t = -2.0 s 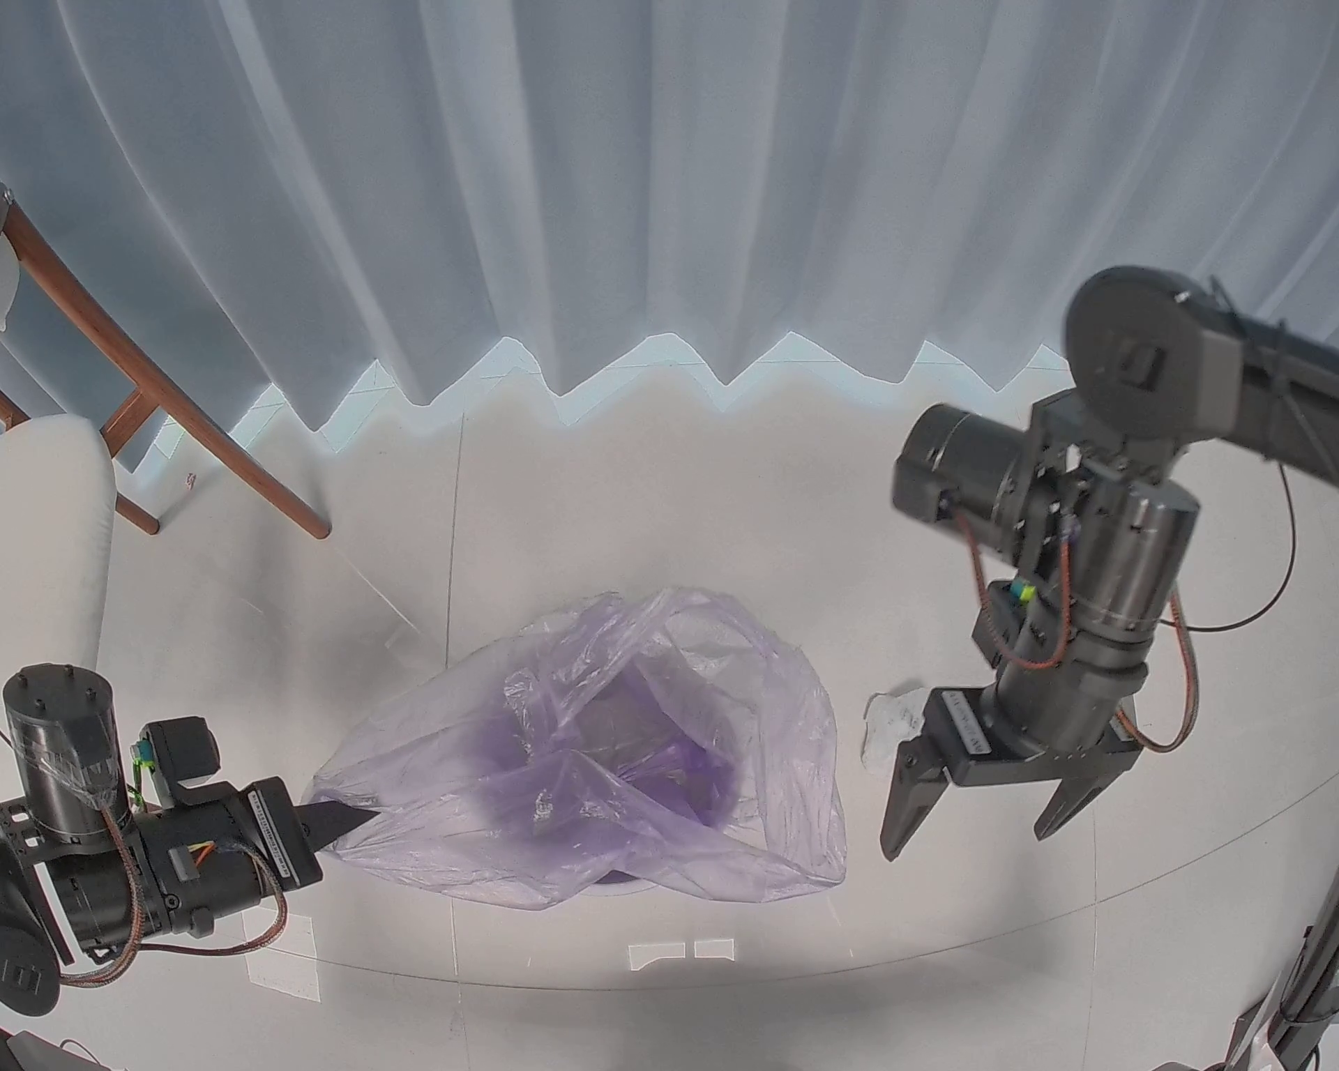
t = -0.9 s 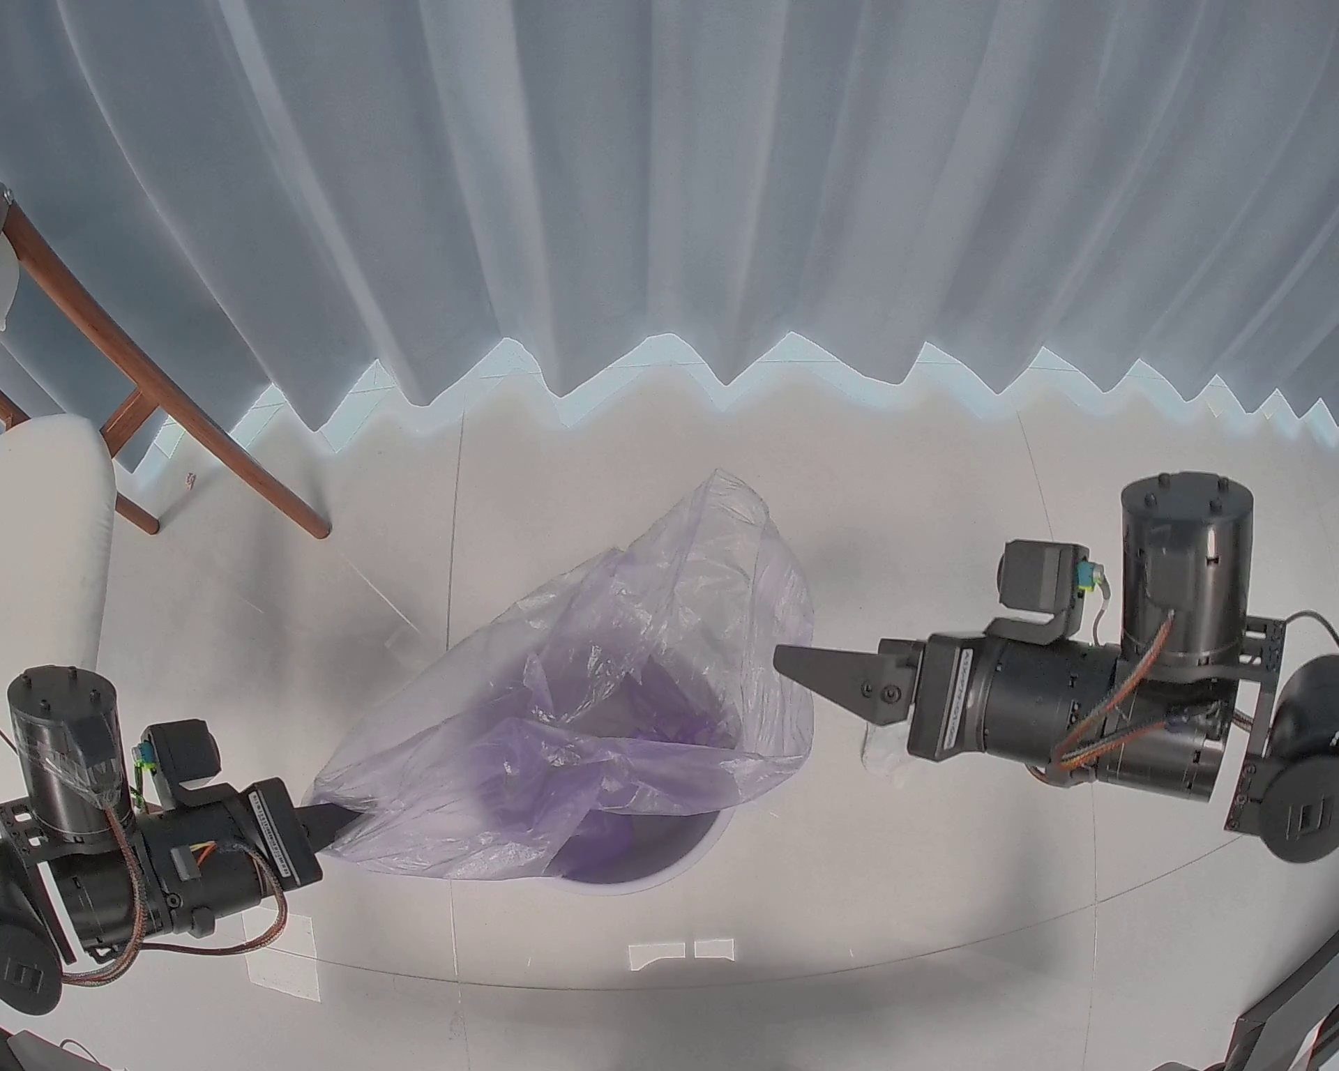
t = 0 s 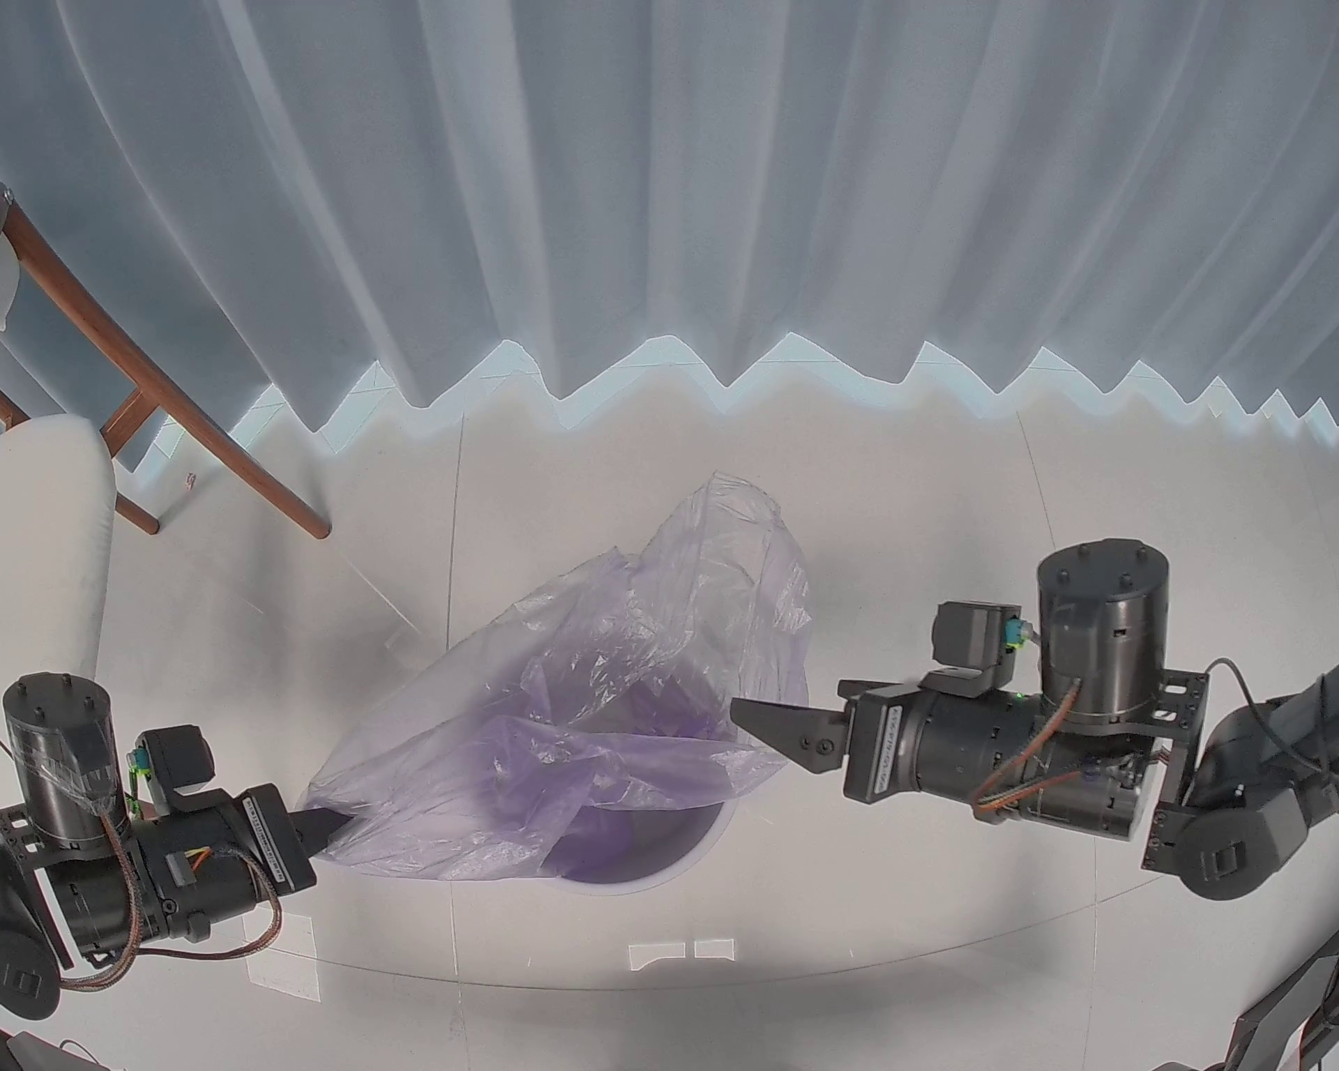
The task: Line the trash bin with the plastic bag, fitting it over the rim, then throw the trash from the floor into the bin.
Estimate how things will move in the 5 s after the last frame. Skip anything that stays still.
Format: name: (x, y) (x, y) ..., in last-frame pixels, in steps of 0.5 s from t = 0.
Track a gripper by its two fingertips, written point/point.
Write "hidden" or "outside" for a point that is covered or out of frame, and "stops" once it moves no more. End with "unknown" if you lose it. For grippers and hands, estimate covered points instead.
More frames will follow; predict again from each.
purple plastic bag: (598, 715) (596, 715) (601, 750) (605, 785) (605, 809) (603, 826) (603, 828) (604, 822) stops
robot's left gripper: (365, 813)/(369, 812) (362, 811)/(365, 809) (394, 855)/(398, 854) (431, 929)/(436, 930) (418, 969)/(423, 971) (410, 966)/(435, 972) (334, 898)/(434, 905) (280, 841)/(336, 810) (358, 797)/(458, 874) (488, 727)/(593, 816) (522, 737)/(629, 820)
robot's right gripper: (742, 715)/(846, 697) (719, 693)/(827, 684) (773, 731)/(779, 730) (763, 801)/(769, 800) (764, 846)/(770, 845) (757, 848)/(762, 847) (758, 841)/(764, 840) (763, 833)/(769, 832) stops

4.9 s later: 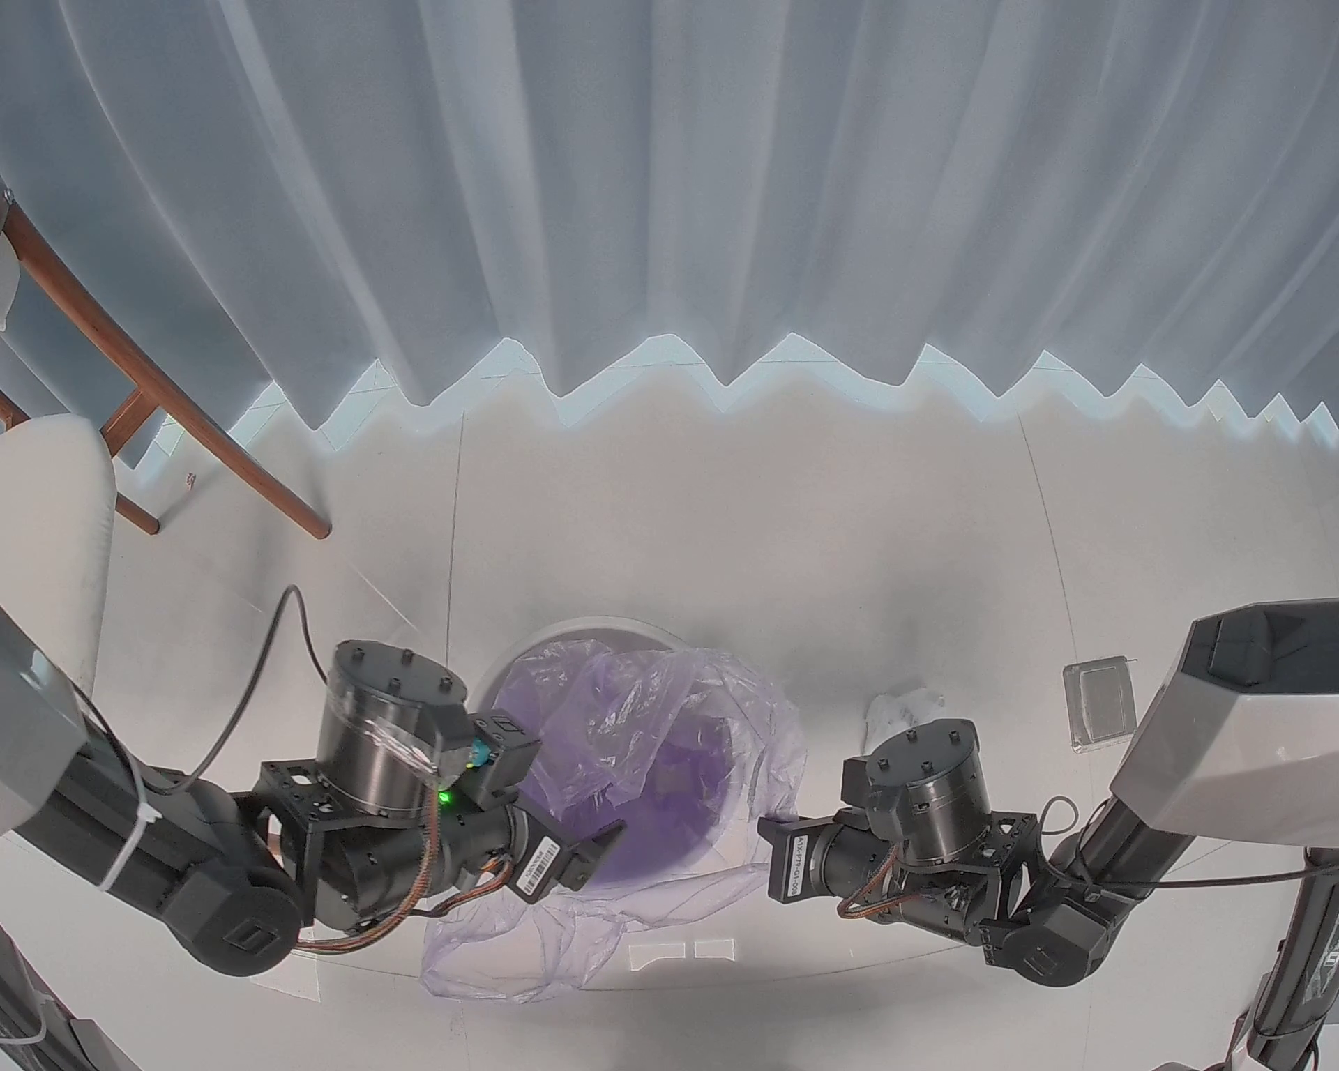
purple plastic bag: (605, 812) (605, 812) (611, 797) (619, 770) (626, 770) (622, 775) (618, 779) (615, 779) (614, 771) (610, 753) (602, 731)
robot's left gripper: (512, 741)/(618, 826) (553, 737)/(664, 813) (568, 727)/(573, 730) (519, 687)/(525, 689) (518, 750)/(545, 758) (524, 740)/(661, 785) (523, 689)/(648, 720) (507, 646)/(626, 664) (525, 625)/(579, 631) (527, 586)/(532, 587) (452, 580)/(457, 579)
robot's right gripper: (767, 827)/(773, 825) (767, 825)/(773, 824) (763, 816)/(769, 815) (740, 773)/(745, 772) (748, 763)/(753, 763) (746, 787)/(751, 786) (749, 786)/(754, 785) (750, 784)/(755, 784) (747, 787)/(753, 786) (750, 747)/(755, 747) (767, 628)/(772, 630)

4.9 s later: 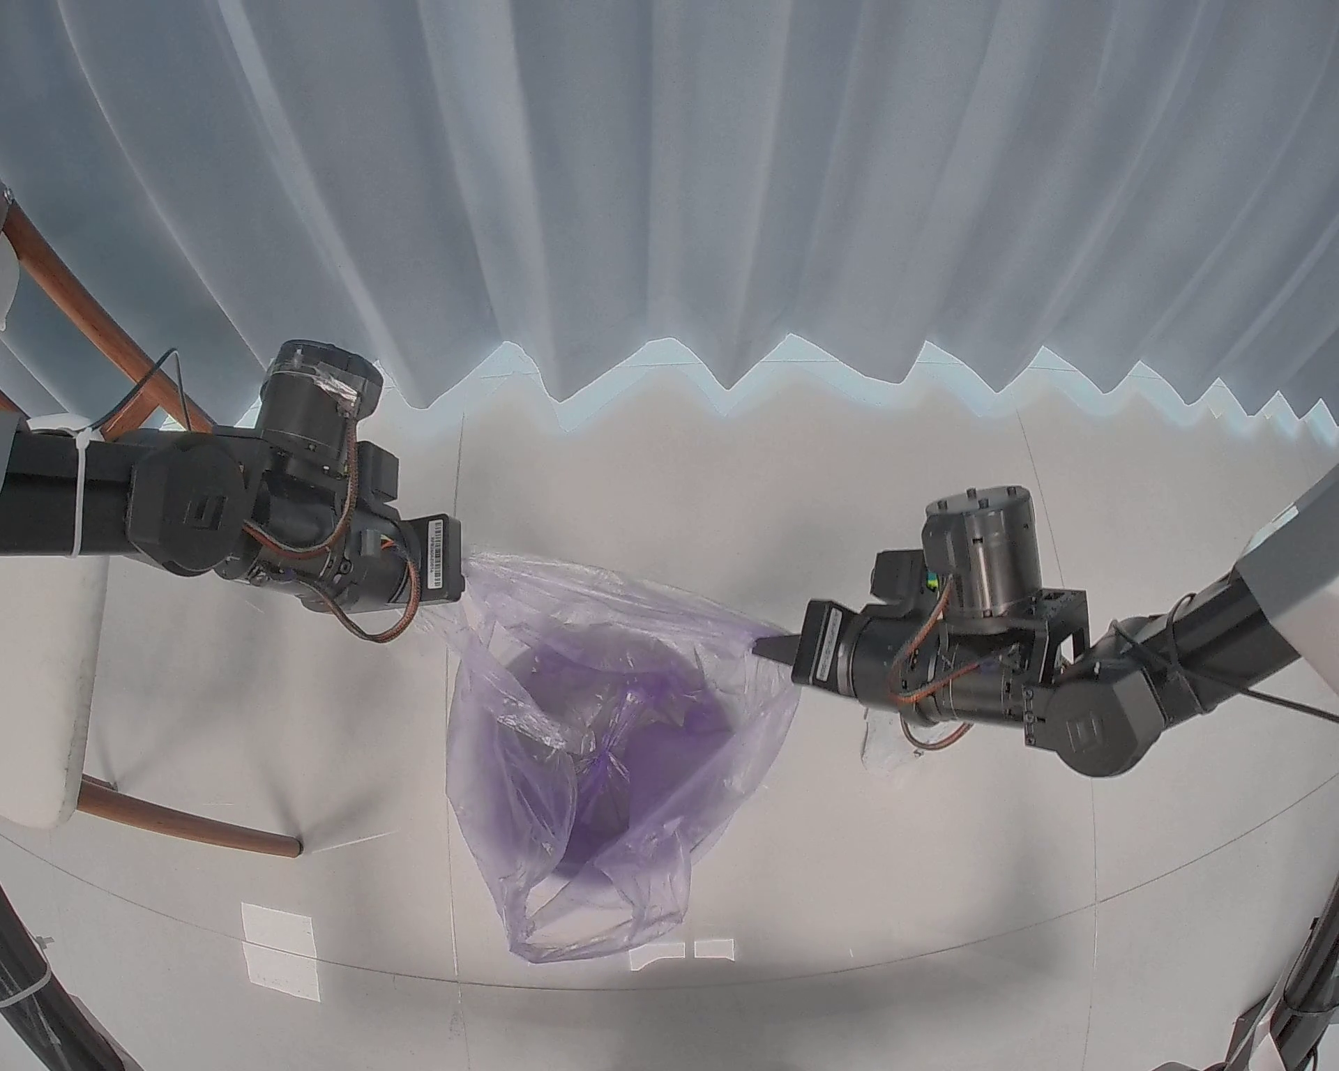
purple plastic bag: (605, 736) (592, 709) (611, 728) (618, 746) (618, 749) (619, 720) (618, 705) stops
robot's left gripper: (457, 586)/(462, 585) (455, 600)/(460, 598) (462, 603)/(467, 601) (455, 601)/(460, 599) (446, 610)/(451, 608) (437, 607)/(442, 604) (421, 621)/(426, 618) (414, 654)/(418, 651) (414, 635)/(418, 632) (378, 615)/(426, 581) (306, 618)/(393, 574)
robot's right gripper: (762, 652)/(767, 654) (763, 574)/(768, 576) (757, 610)/(847, 673) (722, 799)/(831, 831) (716, 782)/(804, 808) (777, 722)/(783, 725) (797, 666)/(802, 669) (802, 645)/(808, 648) (769, 584)/(850, 645) (775, 625)/(860, 669) (772, 653)/(859, 692)

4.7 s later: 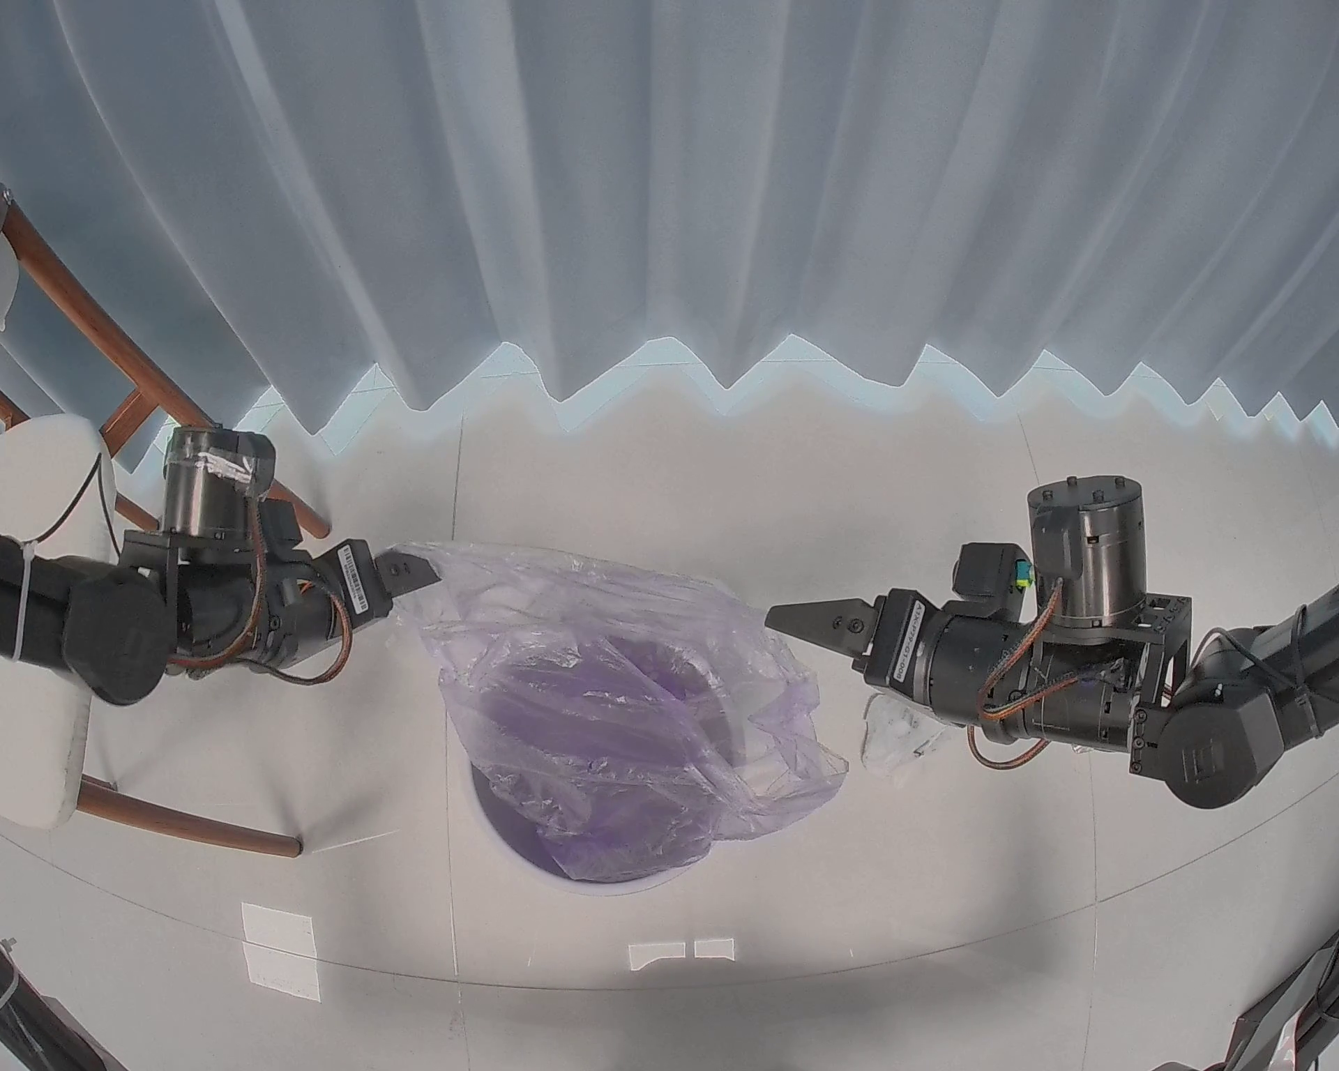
purple plastic bag: (617, 699) (613, 698) (609, 697) (607, 701) (608, 714) (613, 727) (615, 735) (614, 739) (610, 744) (602, 752) (601, 755)
robot's left gripper: (349, 621)/(436, 574) (279, 621)/(359, 559) (251, 565)/(317, 478) (273, 554)/(324, 460) (479, 702)/(587, 669) (584, 718)/(702, 681) (626, 666)/(743, 587) (653, 751)/(770, 700) (562, 807)/(680, 767) (527, 881)/(654, 859) (551, 940)/(685, 936)
robot's right gripper: (776, 625)/(860, 670) (749, 684)/(839, 716) (730, 678)/(824, 708) (590, 780)/(705, 784) (498, 891)/(623, 869) (461, 972)/(587, 933) (460, 994)/(584, 953) (490, 1006)/(614, 961) (743, 801)/(820, 806) (662, 668)/(748, 710) (580, 681)/(672, 704)

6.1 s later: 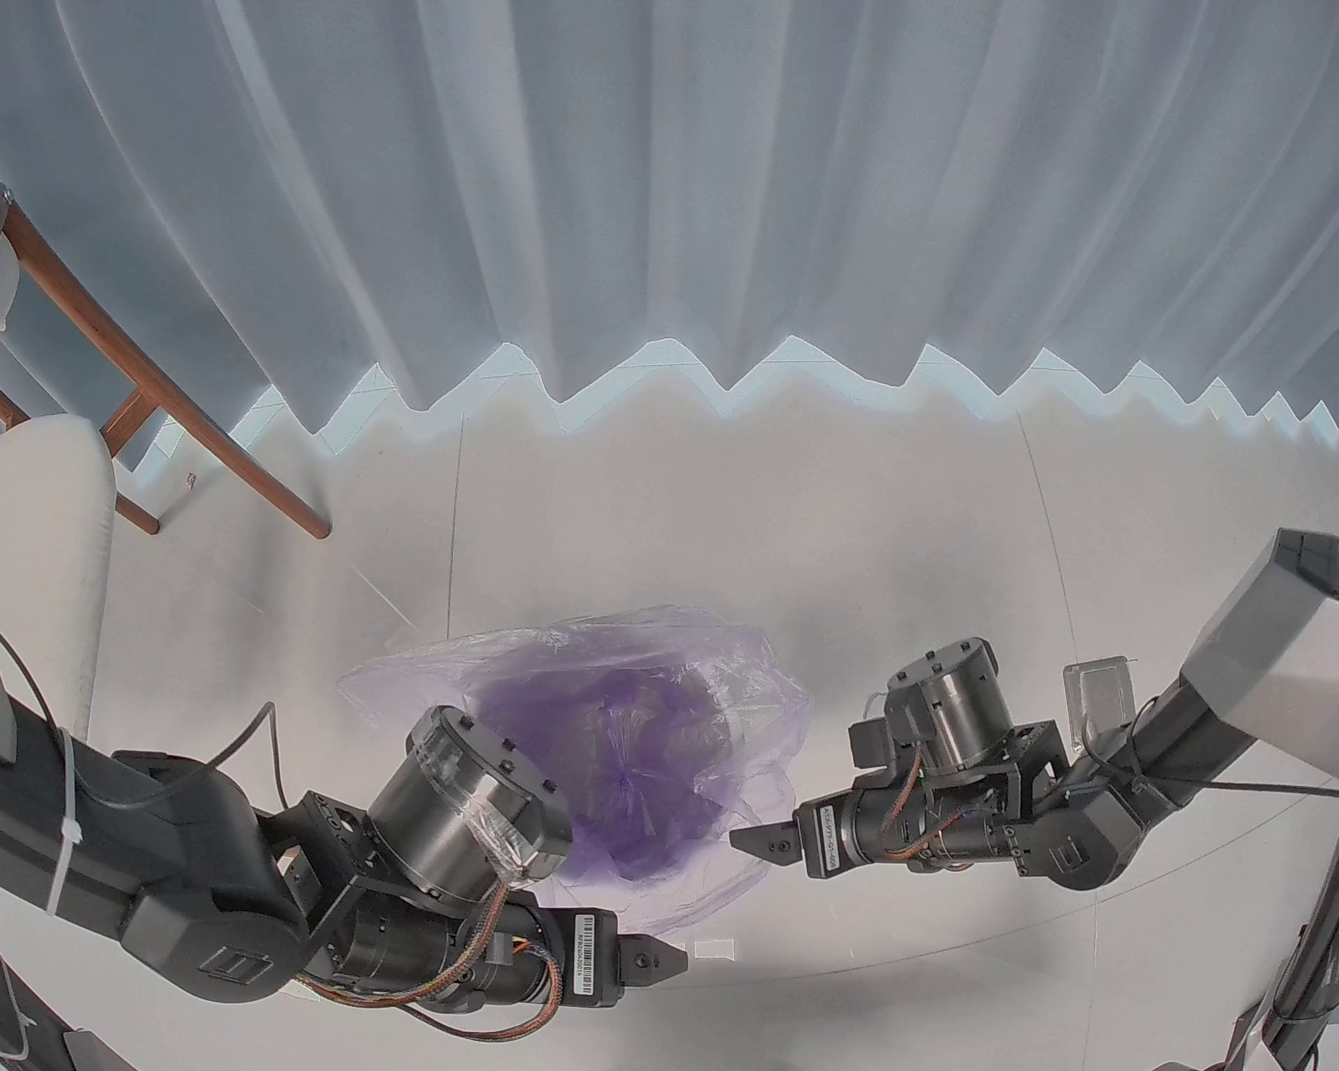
purple plastic bag: (609, 755) (633, 768) (636, 768) (637, 767) (633, 763) (628, 759) (612, 755) (653, 808) (734, 899) (776, 925) (770, 935)
round white trash bin: (603, 753) (603, 753) (603, 753) (603, 753) (603, 753) (603, 753) (600, 747) (645, 797) (724, 887) (759, 931) (759, 943)
robot's left gripper: (547, 962)/(682, 964) (541, 961)/(676, 963) (540, 958)/(675, 960) (507, 923)/(640, 918) (393, 842)/(502, 819) (348, 782)/(444, 743) (256, 695)/(330, 628) (217, 654)/(275, 577) (254, 524)/(298, 444) (533, 646)/(658, 757) (627, 796)/(742, 924)
robot's right gripper: (739, 838)/(833, 809) (851, 905)/(934, 868) (844, 750)/(924, 751) (744, 770)/(841, 789) (693, 795)/(796, 814) (690, 748)/(793, 772) (686, 769)/(756, 779) (707, 760)/(722, 761) (861, 846)/(876, 839) (886, 872)/(901, 864) (878, 886)/(892, 879)

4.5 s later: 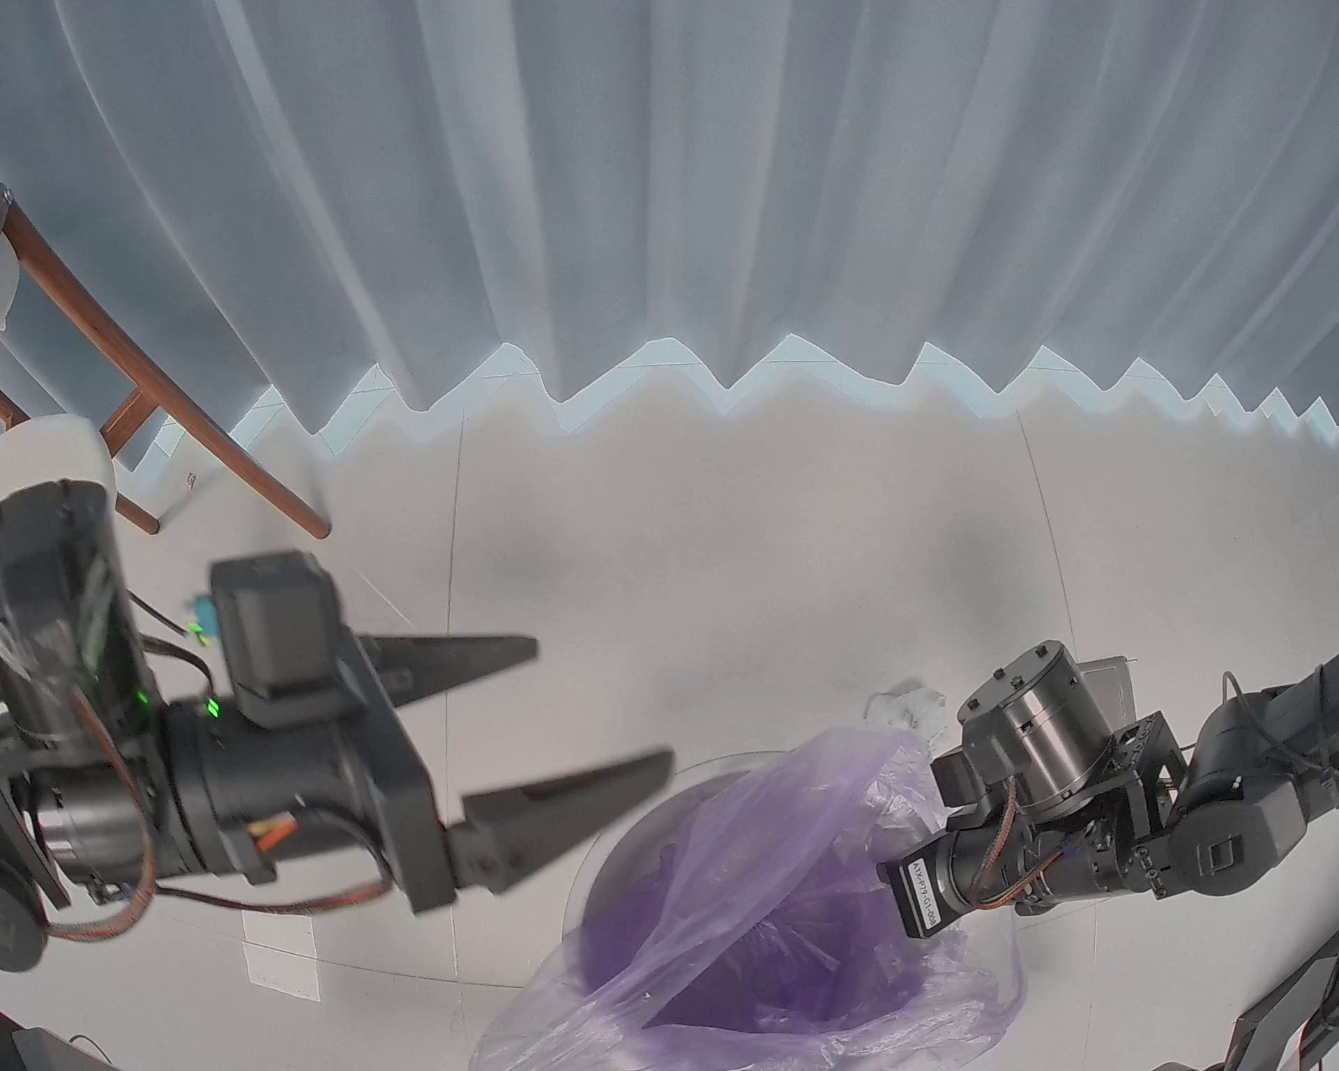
purple plastic bag: (776, 925) (770, 935) (770, 937) (783, 937) (753, 912) (768, 883) (778, 849) (776, 841) (790, 847) (801, 858) (801, 860)
round white trash bin: (759, 931) (759, 943) (757, 948) (761, 973) (745, 975) (766, 889) (772, 858) (768, 849) (780, 854) (789, 862) (789, 864)
robot's left gripper: (533, 646)/(658, 757) (627, 796)/(742, 924) (661, 828)/(769, 943) (724, 788)/(731, 791) (645, 722)/(652, 723) (566, 782)/(573, 783) (518, 774)/(549, 779) (474, 732)/(583, 701) (505, 734)/(615, 696) (504, 858)/(618, 848) (535, 829)/(622, 811)
robot's right gripper: (886, 872)/(901, 864) (878, 886)/(892, 879) (874, 890)/(888, 882) (884, 916)/(898, 907) (880, 932)/(894, 921) (897, 820)/(912, 813) (905, 778)/(920, 773) (906, 772)/(920, 768) (917, 790)/(931, 786) stops

